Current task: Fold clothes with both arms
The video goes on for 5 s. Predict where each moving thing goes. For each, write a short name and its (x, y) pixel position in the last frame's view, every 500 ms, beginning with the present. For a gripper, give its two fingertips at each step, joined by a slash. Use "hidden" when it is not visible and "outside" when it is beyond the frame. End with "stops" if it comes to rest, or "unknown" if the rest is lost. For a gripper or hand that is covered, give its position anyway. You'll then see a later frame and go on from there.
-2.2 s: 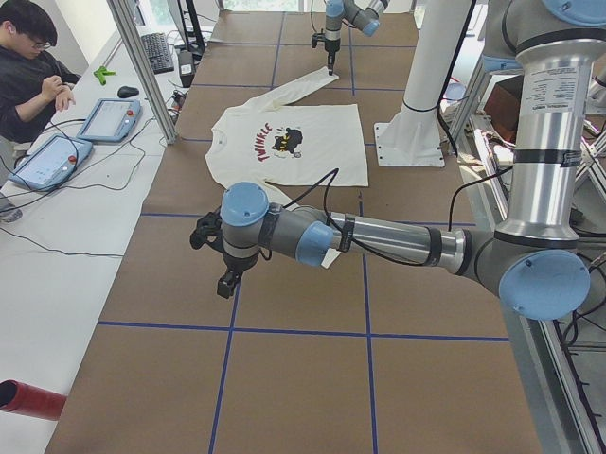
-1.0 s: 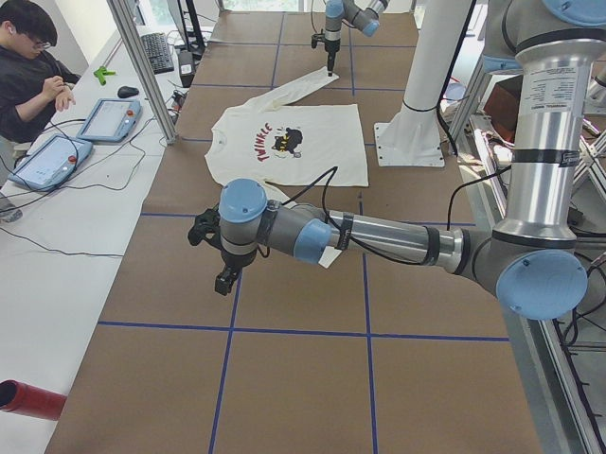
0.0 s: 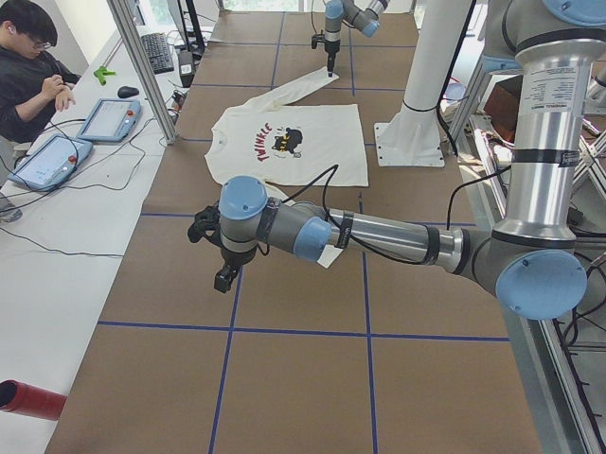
robot's right gripper: (331, 78)/(333, 68) (331, 78)/(332, 72) (331, 76)/(331, 75) (328, 75)/(328, 75) (309, 83)/(309, 83) (273, 93)/(273, 92) (240, 95)/(240, 95) (234, 121)/(234, 121) (252, 154)/(252, 154) (253, 158)/(253, 158) (252, 162)/(252, 160)

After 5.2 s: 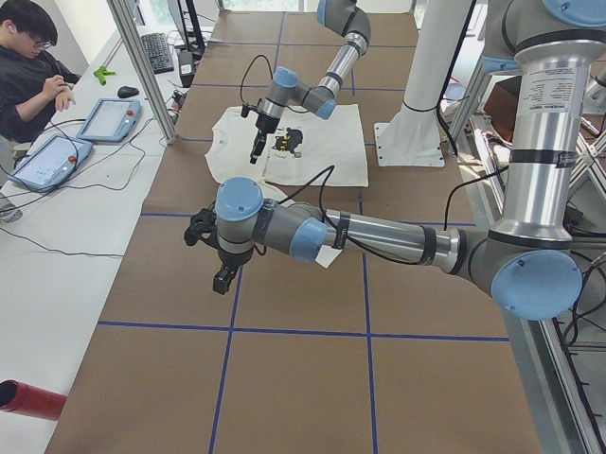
robot's left gripper: (225, 288)/(242, 259) (232, 279)/(244, 250) (265, 269)/(267, 240) (307, 248)/(299, 224) (331, 247)/(320, 226) (334, 255)/(323, 235) (335, 262)/(323, 242) (338, 263)/(327, 244) (337, 261)/(329, 247) (334, 253)/(332, 250) (334, 233)/(334, 232)
robot's right gripper: (252, 163)/(252, 158) (253, 159)/(256, 150) (255, 120)/(260, 110) (276, 86)/(276, 75) (287, 75)/(286, 65) stops

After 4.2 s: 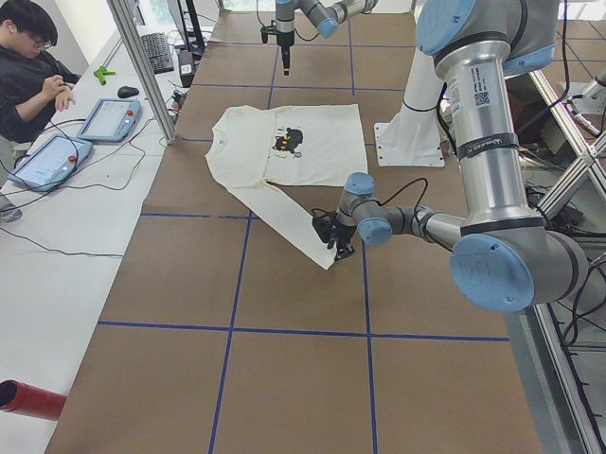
cream long-sleeve printed shirt: (282, 158) (282, 157) (282, 155) (282, 153) (282, 150) stops
robot's left gripper: (337, 260)/(330, 248) (333, 246)/(333, 245) (322, 220)/(322, 220) (263, 187)/(263, 186) (234, 134)/(234, 134) (244, 108)/(244, 108) (242, 99)/(241, 98) (247, 98)/(246, 97) (257, 100)/(256, 94) (257, 113)/(255, 96) (267, 133)/(267, 115)
robot's right gripper: (287, 76)/(286, 66) (287, 76)/(286, 66) (287, 76)/(286, 66) (290, 73)/(290, 62) (294, 66)/(294, 56) (293, 66)/(293, 55) (292, 66)/(293, 55) (292, 66)/(292, 56) (292, 66)/(292, 56) (291, 67)/(291, 57) (299, 84)/(301, 75)

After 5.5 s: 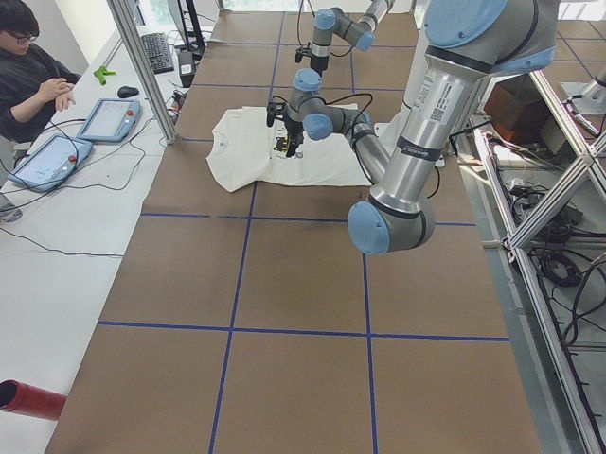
robot's left gripper: (288, 157)/(290, 138) (298, 162)/(299, 143) (300, 159)/(301, 139) (300, 159)/(302, 139) (301, 158)/(302, 138) (301, 158)/(302, 138) (312, 162)/(311, 142) (353, 175)/(345, 157) (371, 188)/(361, 173) (376, 189)/(367, 176) (377, 189)/(369, 177)
robot's right gripper: (315, 99)/(318, 90) (339, 112)/(341, 102) (347, 112)/(349, 102) (348, 112)/(350, 102) (349, 111)/(351, 106) (351, 109)/(351, 109) (351, 106)/(351, 106) stops

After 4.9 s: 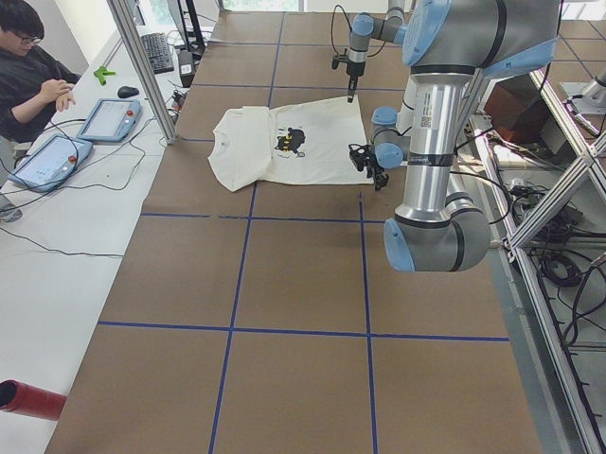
cream long-sleeve printed shirt: (288, 144) (288, 144) (289, 145) (289, 145) (289, 145) (289, 145) (289, 144) (289, 143) (296, 140) (307, 136) (308, 137)
robot's left gripper: (377, 190)/(369, 177) (375, 187)/(371, 179) (374, 185)/(371, 180) (372, 185)/(369, 179) (372, 187)/(367, 179) (372, 185)/(368, 180) (370, 182)/(370, 182) (370, 177)/(369, 176) (374, 169)/(374, 169) (383, 160)/(382, 159) (395, 150)/(395, 149)
robot's right gripper: (350, 103)/(350, 103) (350, 103)/(350, 103) (350, 103)/(350, 103) (350, 103)/(350, 103) (350, 103)/(350, 103) (349, 103)/(350, 103) (349, 103)/(350, 103) (350, 101)/(350, 101) (356, 93)/(356, 93) (374, 87)/(374, 87) (380, 85)/(380, 85)

